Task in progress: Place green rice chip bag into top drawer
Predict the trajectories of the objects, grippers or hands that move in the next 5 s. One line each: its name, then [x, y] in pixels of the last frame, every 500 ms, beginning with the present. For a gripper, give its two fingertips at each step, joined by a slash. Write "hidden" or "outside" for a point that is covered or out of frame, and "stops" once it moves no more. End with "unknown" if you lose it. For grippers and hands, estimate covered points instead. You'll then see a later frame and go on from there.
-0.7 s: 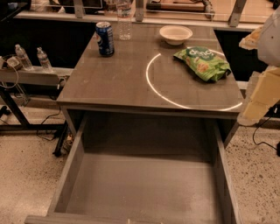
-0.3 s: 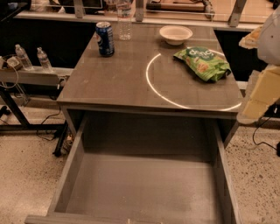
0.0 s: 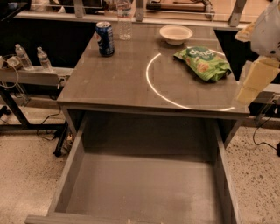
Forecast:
green rice chip bag: [204, 63] [204, 63] [204, 63] [204, 62] [203, 59] [200, 63] [197, 67] [196, 68] [195, 82] [196, 108] [203, 143]
robot gripper with yellow fingers: [237, 105]/[236, 38] [219, 88]/[231, 37] [206, 80]/[224, 41] [200, 75]/[218, 48] [202, 72]/[213, 55] [204, 72]/[209, 59] [203, 67]/[206, 55] [205, 65]/[207, 52] [206, 78]/[207, 64] [212, 104]/[211, 89] [227, 143]/[222, 127]

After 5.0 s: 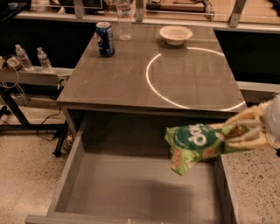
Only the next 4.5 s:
green rice chip bag: [203, 143] [200, 156] [196, 170] [193, 180] [191, 183] [189, 186] stops
robot gripper with yellow fingers: [227, 143]/[222, 127] [221, 156]/[217, 141] [215, 169]/[212, 155] [213, 180]/[208, 162] [216, 189]/[206, 156] [219, 197]/[204, 150] [238, 200]/[219, 136] [256, 199]/[234, 123] outside outside

